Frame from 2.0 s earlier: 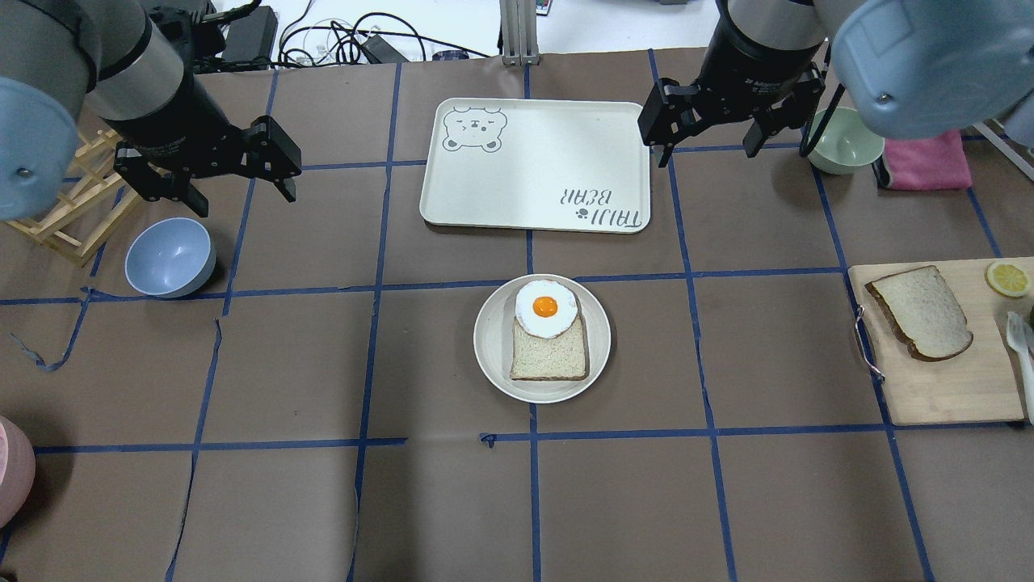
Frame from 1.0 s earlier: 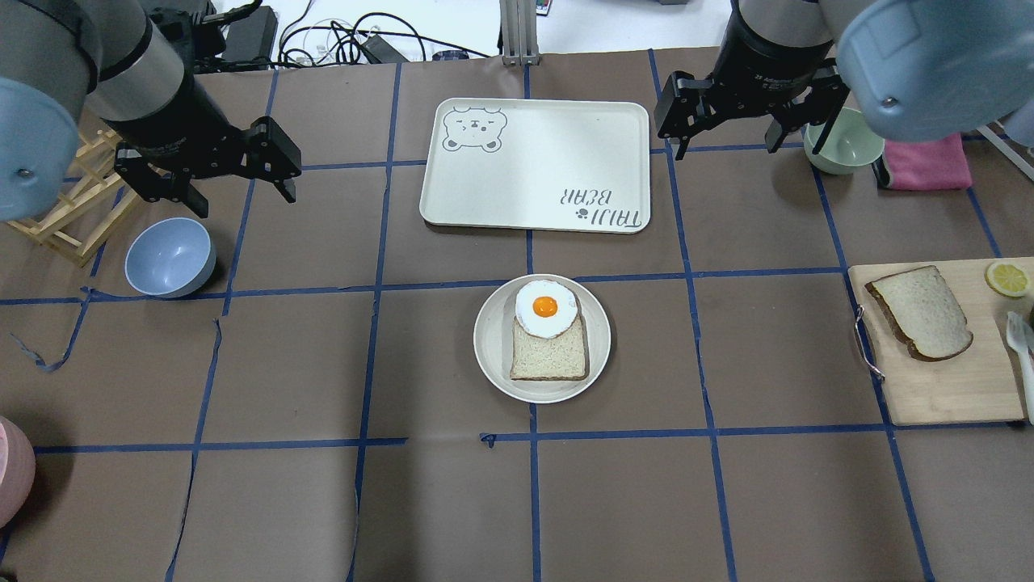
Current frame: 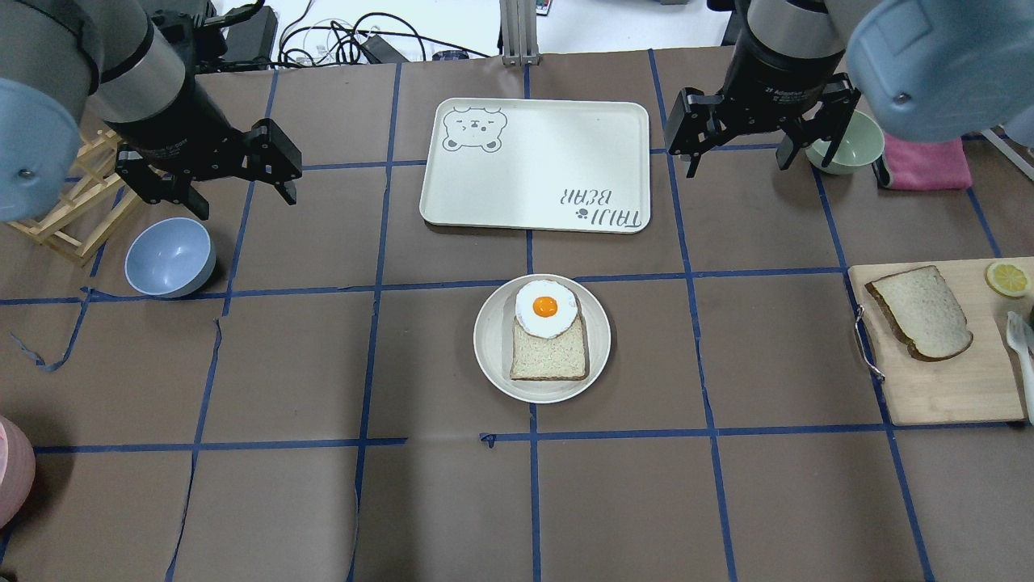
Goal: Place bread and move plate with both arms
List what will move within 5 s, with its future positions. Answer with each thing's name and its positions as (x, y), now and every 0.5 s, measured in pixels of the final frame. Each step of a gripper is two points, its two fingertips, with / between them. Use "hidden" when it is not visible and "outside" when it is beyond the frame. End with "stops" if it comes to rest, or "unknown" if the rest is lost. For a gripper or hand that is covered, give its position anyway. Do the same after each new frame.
bread slice with dark crust: (919, 312) (919, 312) (919, 312) (919, 312) (919, 312) (919, 312) (919, 312) (919, 312) (919, 312) (925, 305) (938, 276)
robot's right gripper: (691, 168)/(777, 162) (727, 176)/(813, 169) (791, 213)/(874, 198) (846, 281)/(918, 270) (861, 330)/(912, 318) (884, 325)/(915, 312) (892, 335)/(920, 321) (900, 344)/(924, 332) (903, 345)/(916, 338) (914, 338)/(917, 336) (934, 307)/(937, 306)

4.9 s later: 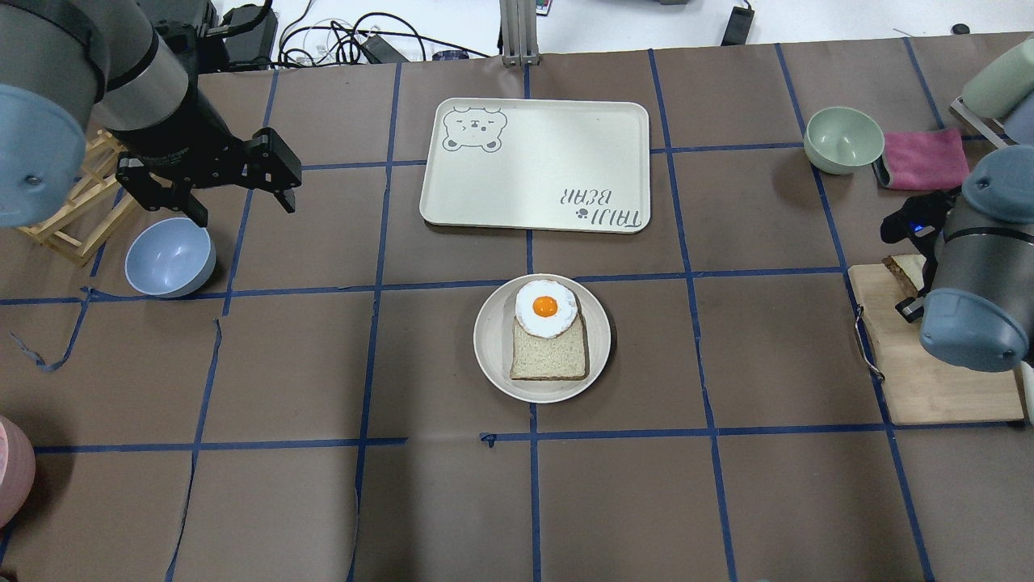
bread slice with dark crust: (940, 286) (927, 223) hidden (607, 267) (575, 297) (551, 321) (549, 329) stops
robot's left gripper: (208, 220)/(288, 207) (208, 220)/(288, 207) (207, 220)/(287, 207) (196, 221)/(278, 210) (194, 221)/(276, 211) (193, 221)/(275, 211) (194, 222)/(276, 211) (196, 220)/(277, 209) (200, 223)/(281, 212) (220, 237)/(297, 224) (311, 249)/(380, 237)
robot's right gripper: (930, 315)/(934, 313) (901, 244)/(904, 243) (742, 211)/(744, 210) (599, 279)/(601, 279) (532, 329)/(534, 329) (524, 341)/(526, 341) (526, 348)/(528, 348) (504, 337)/(541, 333) (531, 278)/(596, 283) (640, 172)/(720, 167) (676, 122)/(761, 115)

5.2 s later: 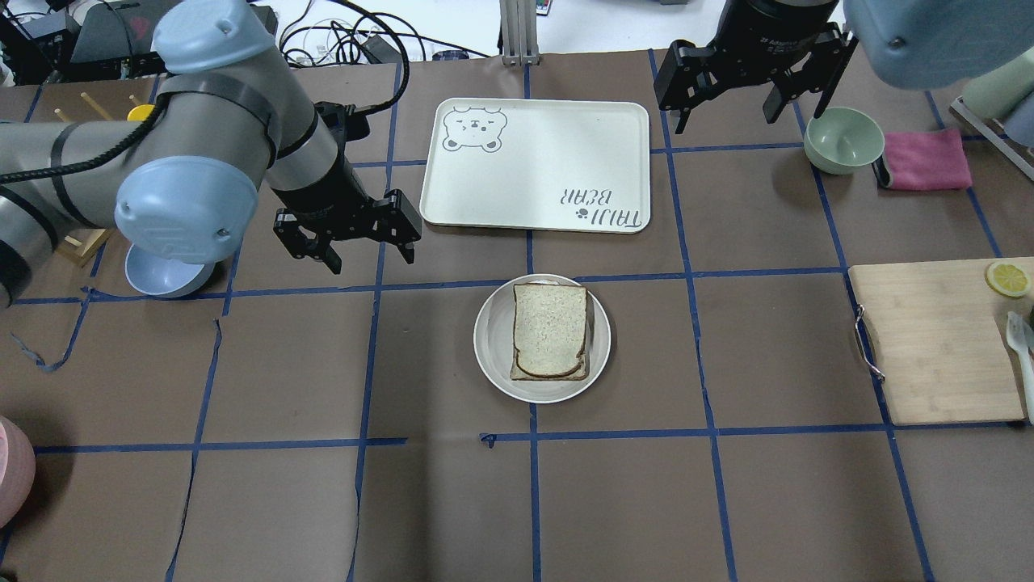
bread slice with dark crust: (549, 330) (549, 330) (549, 330) (549, 330) (548, 329) (545, 315) (543, 283) (539, 240) (539, 196) (546, 160) (554, 141)
round white plate: (541, 338) (541, 338) (541, 338) (541, 338) (540, 337) (538, 322) (536, 294) (532, 252) (531, 208) (537, 171) (548, 153)
square bread slice: (549, 339) (549, 339) (549, 339) (549, 339) (548, 339) (546, 325) (545, 297) (542, 255) (541, 212) (546, 175) (552, 156)
robot's left gripper: (338, 265)/(405, 255) (388, 291)/(449, 282) (424, 308)/(482, 302) (441, 318)/(495, 315) (459, 324)/(486, 323) (470, 313)/(474, 312) (469, 279)/(472, 279) (462, 245)/(465, 245) (464, 190)/(466, 190) (477, 149)/(480, 149) (484, 149)/(487, 149)
robot's right gripper: (679, 125)/(764, 116) (697, 122)/(779, 110) (709, 123)/(790, 112) (708, 127)/(790, 116) stops

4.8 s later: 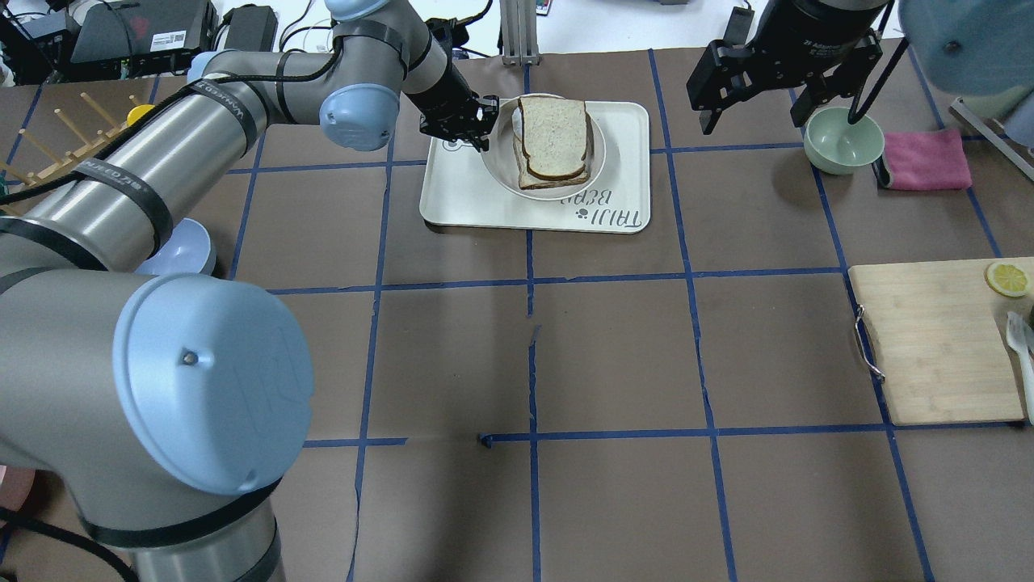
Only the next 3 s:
robot's left gripper: (483, 145)/(485, 144) (475, 151)/(494, 147) (438, 142)/(487, 130) (378, 120)/(435, 107) (296, 137)/(364, 124) (265, 189)/(340, 180) (222, 217)/(304, 211)

